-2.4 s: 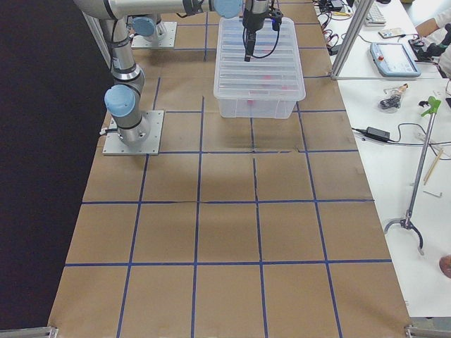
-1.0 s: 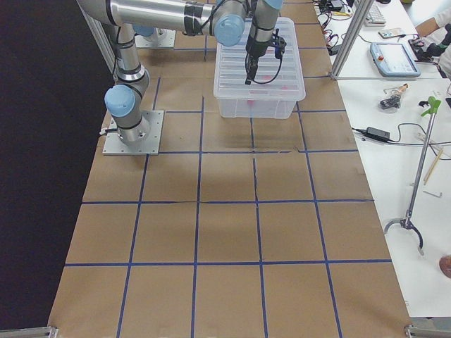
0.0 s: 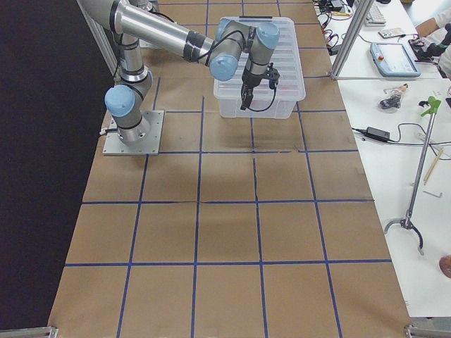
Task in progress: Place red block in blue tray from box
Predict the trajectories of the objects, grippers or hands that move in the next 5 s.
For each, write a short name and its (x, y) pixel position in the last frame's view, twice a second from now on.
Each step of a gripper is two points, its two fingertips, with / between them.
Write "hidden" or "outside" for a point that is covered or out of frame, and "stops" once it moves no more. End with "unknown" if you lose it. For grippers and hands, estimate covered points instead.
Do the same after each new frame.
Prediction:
clear plastic box lid: (258, 56) (259, 61) (259, 66) (259, 75) (259, 83) (259, 90) stops
right gripper: (251, 99)/(251, 94) (251, 106)/(251, 101) (252, 112)/(252, 107) (250, 122)/(250, 117) (249, 132)/(249, 127) (249, 135)/(249, 130) (251, 105)/(251, 100) (251, 69)/(251, 64) (251, 51)/(251, 47) stops

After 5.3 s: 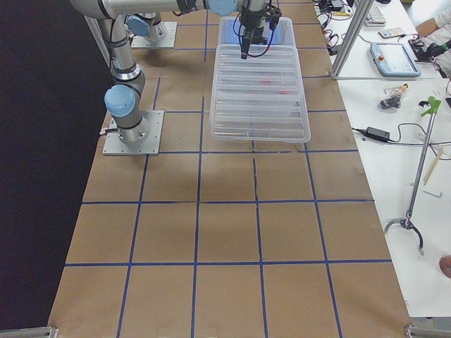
clear plastic box lid: (259, 90) (259, 90) (259, 90) (259, 90) (259, 90) (259, 90) (259, 90) (258, 87) (258, 81) (258, 76) (258, 73)
right gripper: (250, 49)/(250, 44) (251, 50)/(251, 45) (251, 51)/(251, 46) (254, 77)/(254, 72) (256, 102)/(256, 97) (256, 121)/(256, 116) (255, 139)/(255, 134) (254, 143)/(254, 139) (253, 135)/(253, 130) (252, 127)/(252, 122) (251, 121)/(251, 116)
left gripper: (254, 48)/(259, 48) outside outside outside outside outside (252, 25)/(257, 25) outside outside outside outside

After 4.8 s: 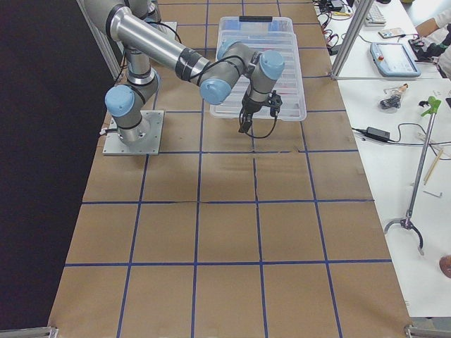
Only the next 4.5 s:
clear plastic box lid: (258, 73) (258, 73) (258, 70) (257, 65) (257, 61) (257, 56) stops
right gripper: (251, 123)/(251, 118) (251, 118)/(251, 113) (252, 112)/(252, 107) (253, 105)/(253, 100) (253, 98)/(253, 93) (254, 93)/(254, 88) (257, 84)/(257, 79) (256, 73)/(256, 68) (252, 61)/(252, 57) (247, 49)/(247, 45)

